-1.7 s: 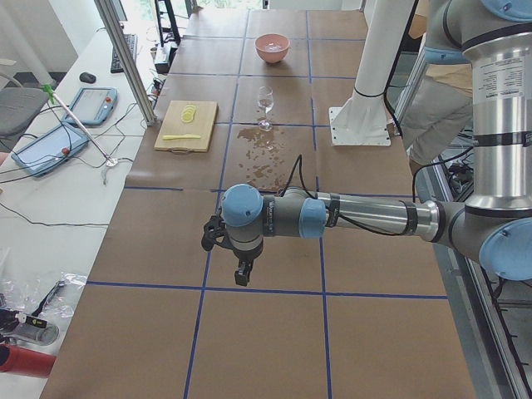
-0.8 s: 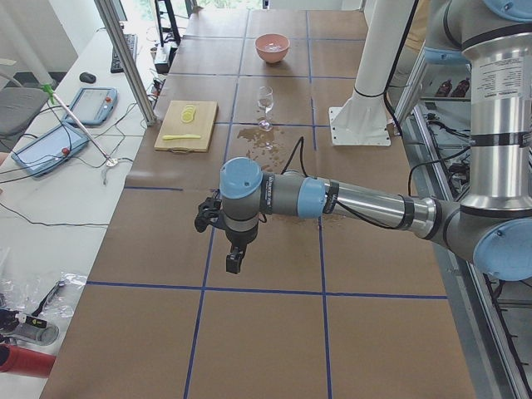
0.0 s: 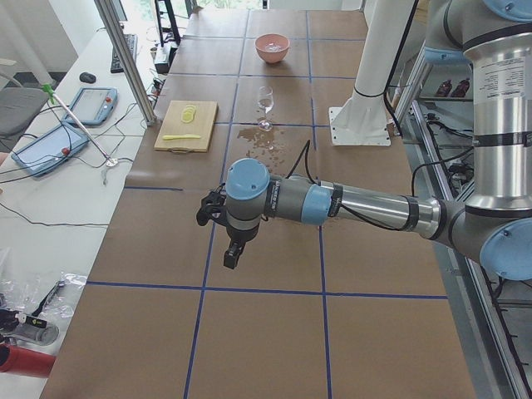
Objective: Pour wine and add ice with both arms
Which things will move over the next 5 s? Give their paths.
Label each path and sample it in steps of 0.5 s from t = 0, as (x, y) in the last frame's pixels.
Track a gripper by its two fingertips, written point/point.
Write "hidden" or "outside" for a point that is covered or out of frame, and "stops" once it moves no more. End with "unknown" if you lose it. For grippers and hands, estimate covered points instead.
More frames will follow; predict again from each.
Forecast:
robot's left gripper: (235, 261)/(248, 234) (232, 239)/(247, 213) (226, 219)/(240, 196) (239, 197)/(250, 176) (261, 195)/(270, 177) (278, 199)/(284, 180) (282, 205)/(288, 187) (287, 210)/(292, 192) (285, 215)/(290, 197) stops

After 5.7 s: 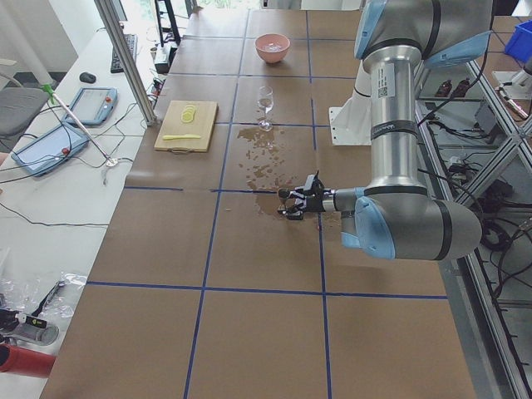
steel jigger: (283, 201) (283, 200) (282, 199) (281, 189) (279, 164) (276, 136) (275, 118) (272, 107) (268, 101) (263, 95) (260, 95)
robot's left gripper: (278, 212)/(284, 198) (278, 210)/(283, 198) (278, 204)/(280, 200) (278, 193)/(279, 189) (275, 163)/(277, 159) (270, 137)/(272, 134) (270, 118)/(272, 116) (266, 108)/(268, 107) (262, 103)/(264, 102) (258, 99)/(260, 100) (254, 97)/(256, 99)

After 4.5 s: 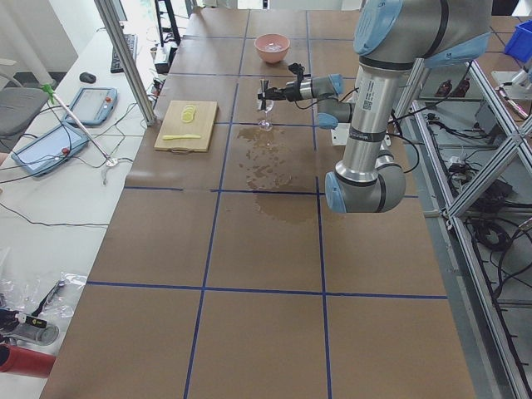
steel jigger: (263, 95) (260, 95) (258, 94) (257, 92) (257, 92) (257, 94) (258, 116) (260, 144) (262, 170) stops
robot's left gripper: (259, 99)/(261, 100) (254, 97)/(256, 99) (253, 97)/(255, 100) (253, 95)/(254, 99) (253, 91)/(254, 95) (252, 91)/(254, 95) (252, 113)/(254, 117) (256, 148)/(258, 150) (256, 173)/(259, 174) stops

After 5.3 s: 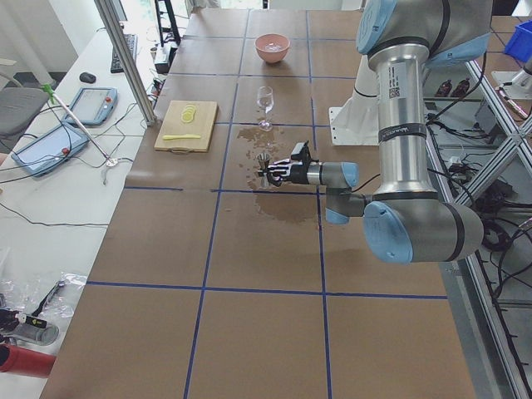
steel jigger: (264, 171) (266, 182) (269, 188) (271, 193) (271, 194) (272, 195) stops
robot's left gripper: (259, 174)/(261, 171) (261, 188)/(262, 184) (266, 195)/(268, 190) (267, 197)/(268, 193) (267, 198)/(269, 194) (267, 199)/(269, 195) (267, 200)/(269, 195) (268, 204)/(272, 194) (274, 214)/(283, 198) (282, 222)/(293, 206) (272, 240)/(283, 223)

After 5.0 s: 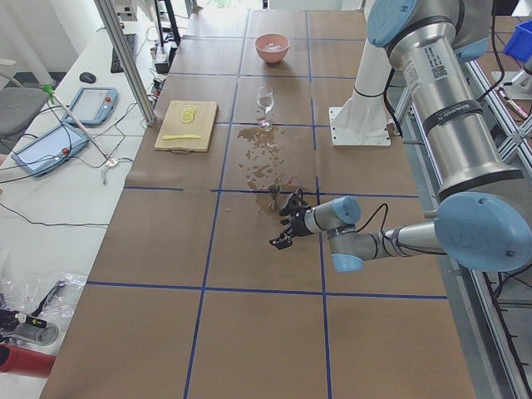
clear ice cube: hidden hidden hidden hidden (272, 47) (271, 47) (269, 46) (265, 50) (261, 58) (268, 76) (268, 81)
robot's left gripper: (271, 242)/(282, 224) (261, 251)/(273, 230) (272, 254)/(281, 229) (274, 250)/(280, 224) (274, 249)/(280, 223) (273, 247)/(279, 221) stops
robot's right gripper: (268, 12)/(267, 8) (273, 22)/(271, 18) (275, 40)/(274, 34) (273, 49)/(273, 43) (273, 52)/(273, 46) (271, 53)/(271, 49) (271, 51)/(271, 49) (263, 45)/(264, 44) (261, 62)/(263, 61) (268, 81)/(270, 80) (269, 85)/(271, 84)

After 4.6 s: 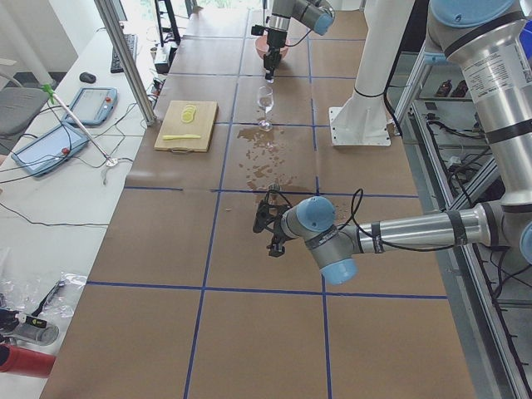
clear ice cube: (269, 80) (268, 82) (267, 83) (266, 92) (265, 104) stops
robot's left gripper: (269, 247)/(275, 221) (270, 248)/(276, 221) (269, 247)/(276, 221) (269, 248)/(276, 222) (269, 248)/(275, 222) (268, 249)/(274, 223) (267, 248)/(274, 222) (267, 248)/(274, 222) (267, 248)/(274, 222) (265, 257)/(275, 233) (258, 264)/(268, 240)
robot's right gripper: (269, 83)/(271, 82) (268, 85)/(270, 85) (267, 86)/(269, 85) (266, 86)/(270, 85) (264, 85)/(270, 83) (260, 72)/(266, 70) (255, 52)/(258, 49) (251, 25)/(252, 21) (259, 15)/(258, 11) stops

